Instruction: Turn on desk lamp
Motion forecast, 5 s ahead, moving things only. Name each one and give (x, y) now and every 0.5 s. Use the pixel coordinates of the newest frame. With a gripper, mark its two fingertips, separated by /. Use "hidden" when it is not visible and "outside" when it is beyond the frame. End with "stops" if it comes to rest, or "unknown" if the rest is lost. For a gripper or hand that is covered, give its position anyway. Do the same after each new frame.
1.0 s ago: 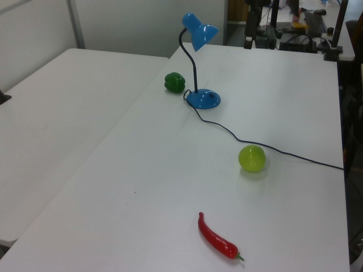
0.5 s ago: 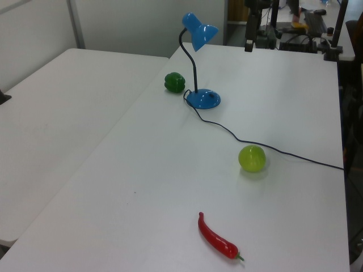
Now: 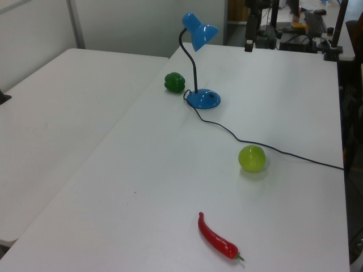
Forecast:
gripper: (252, 42)/(248, 51) (251, 45)/(248, 52) (250, 50)/(249, 52) (251, 55)/(251, 55) (260, 66)/(260, 66) (249, 74)/(249, 74) (233, 84)/(233, 84) (223, 86)/(223, 86) (217, 88)/(217, 88) (213, 90)/(213, 90) (211, 93)/(211, 93)

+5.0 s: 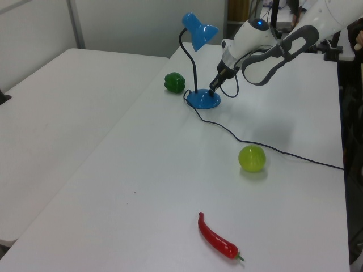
gripper: (211, 92)/(211, 93) (210, 92)/(210, 92) (210, 92)/(210, 92) (210, 92)/(210, 93) (210, 93)/(210, 93) (214, 90)/(214, 90) (232, 96)/(232, 96) (261, 83)/(255, 90) (270, 51)/(260, 61) (265, 41)/(253, 51) (253, 39)/(250, 49)

